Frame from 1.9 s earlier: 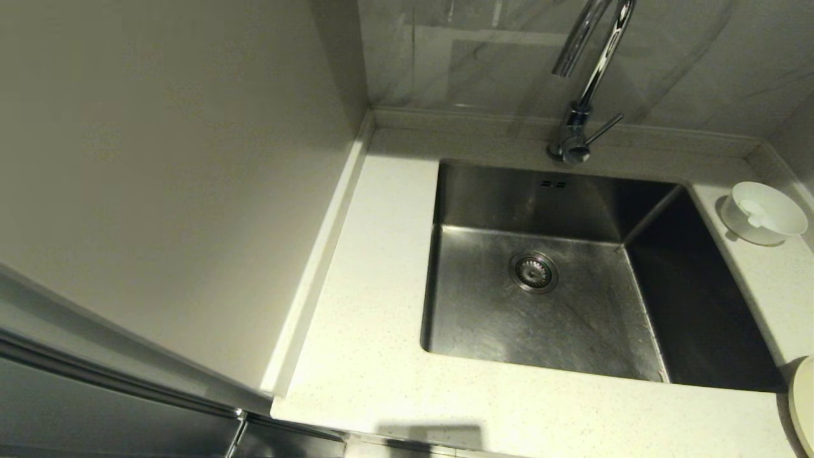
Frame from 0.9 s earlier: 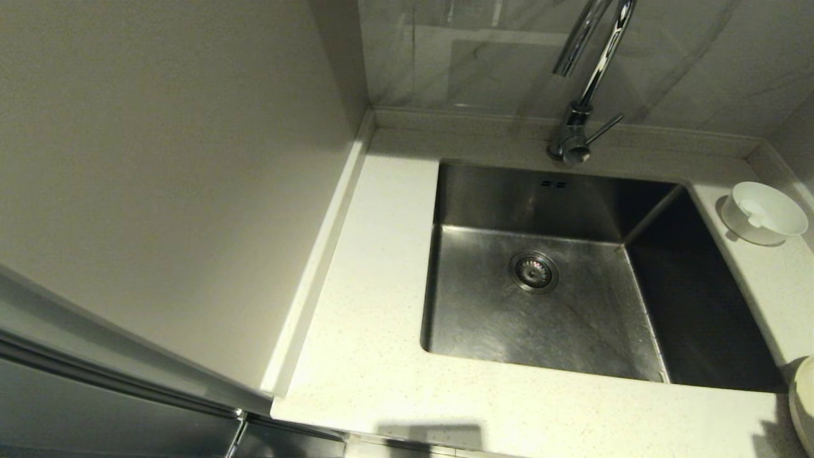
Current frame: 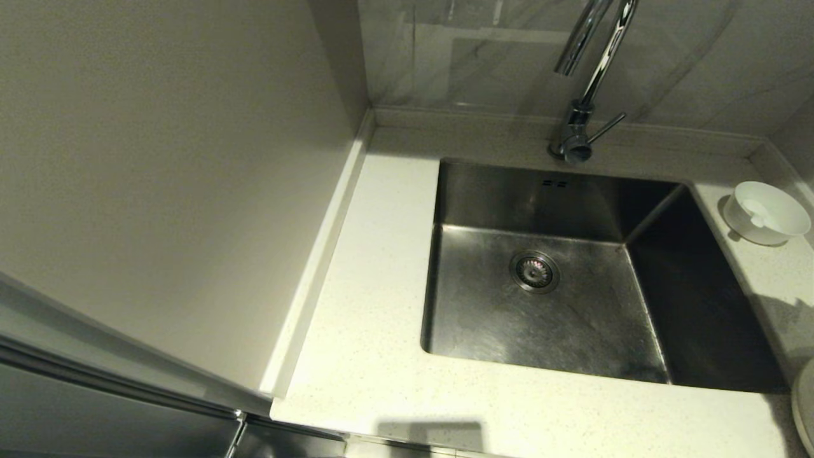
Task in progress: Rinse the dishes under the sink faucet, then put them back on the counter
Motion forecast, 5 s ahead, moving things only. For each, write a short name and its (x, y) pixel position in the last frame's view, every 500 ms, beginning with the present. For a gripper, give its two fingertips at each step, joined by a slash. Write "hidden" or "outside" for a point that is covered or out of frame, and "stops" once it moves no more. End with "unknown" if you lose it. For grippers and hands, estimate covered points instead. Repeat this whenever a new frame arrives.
beige plate: (809, 407) (809, 407) (809, 407) (809, 407) (809, 407) (809, 407) (811, 410) (810, 409) (773, 382) (709, 334) (630, 276)
robot's right gripper: outside outside outside outside (785, 354)/outside (783, 352)/outside outside outside (760, 338)/(763, 339) (699, 306)/(701, 306) (637, 173)/(638, 175)

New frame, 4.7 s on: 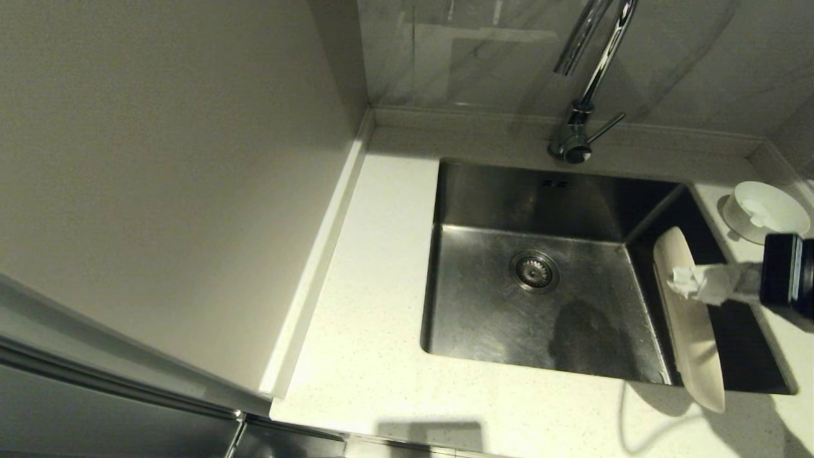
beige plate: (688, 318) (609, 263) (652, 307) (707, 321) (631, 276) (561, 235) (575, 253) (583, 265) (586, 272) stops
robot's right gripper: (680, 252)/(681, 253) (626, 169)/(627, 171) (648, 240)/(650, 242) (668, 295)/(670, 295) (601, 254)/(603, 253) (557, 248)/(558, 247) (557, 267)/(558, 266) (564, 264)/(567, 261) (569, 256)/(590, 235) (617, 202)/(643, 186) (694, 167)/(696, 166)

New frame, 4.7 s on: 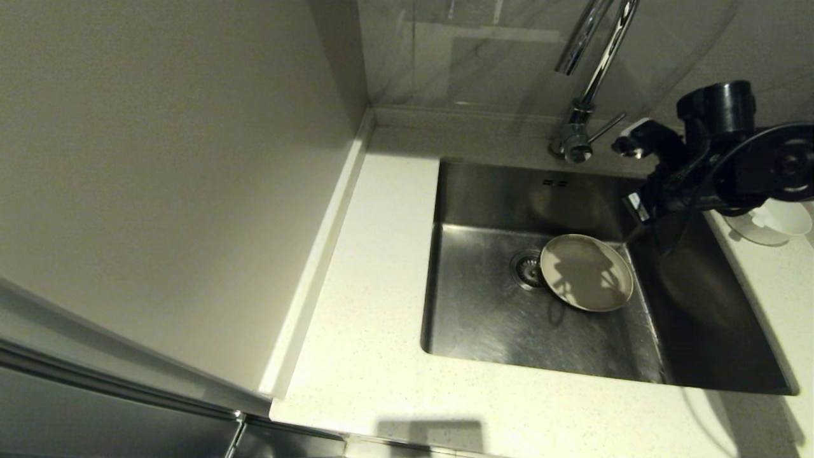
robot's right gripper: (647, 183)/(655, 178) (713, 175)/(715, 174) (767, 199)/(769, 199) (733, 168)/(735, 168) (785, 154)/(788, 154) (806, 156)/(809, 156) (774, 164)/outside (772, 167)/outside (765, 177)/outside (755, 189)/outside (756, 182)/outside

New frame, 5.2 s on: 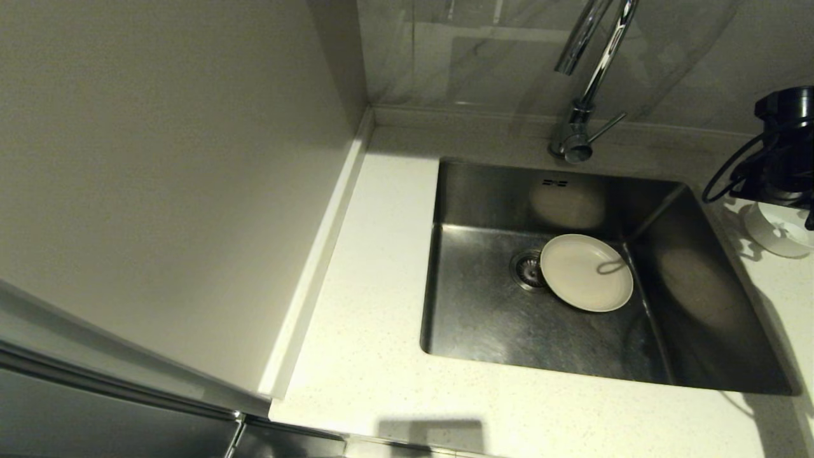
robot's right gripper: (758, 177)/outside (764, 175)/outside (776, 168)/outside (797, 164)/outside (783, 177)/outside (745, 187)/outside (732, 190)/(811, 202) (728, 190)/(806, 203) (720, 193)/(796, 205) (716, 198)/(793, 208) (711, 202)/(788, 213)

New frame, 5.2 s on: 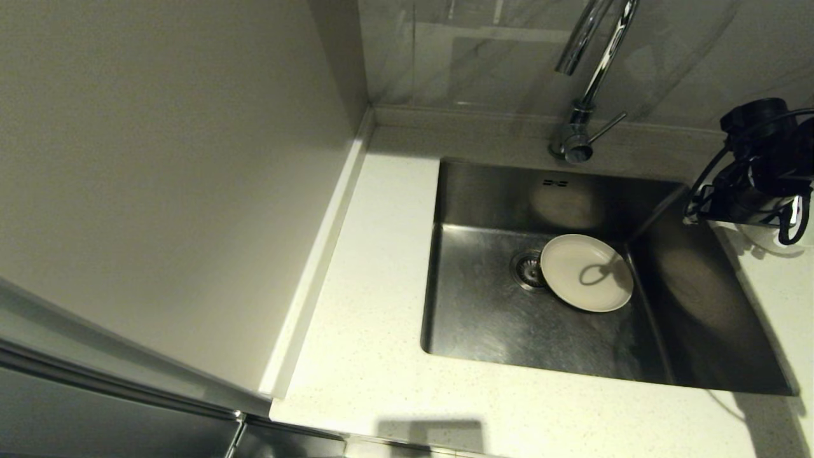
robot's right gripper: (711, 203)/(787, 214) (715, 196)/(791, 207) (727, 170)/(806, 183) (781, 160)/outside (792, 179)/outside (786, 189)/outside (778, 194)/outside (799, 205)/outside (808, 209)/(810, 210) outside (805, 192)/outside

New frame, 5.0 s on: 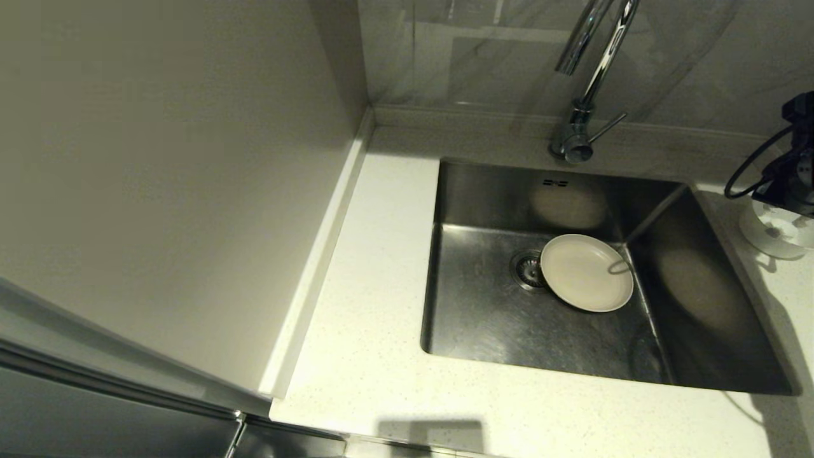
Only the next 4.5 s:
white bowl: (780, 226) (780, 226) (778, 224) (776, 221) (776, 220) (777, 219) (775, 219) (766, 219) stops
robot's right gripper: (805, 192)/outside (788, 195)/outside (785, 206)/outside (794, 205)/outside (789, 202)/outside (789, 203)/outside (773, 197)/outside (768, 188)/outside (779, 186)/outside (787, 194)/outside

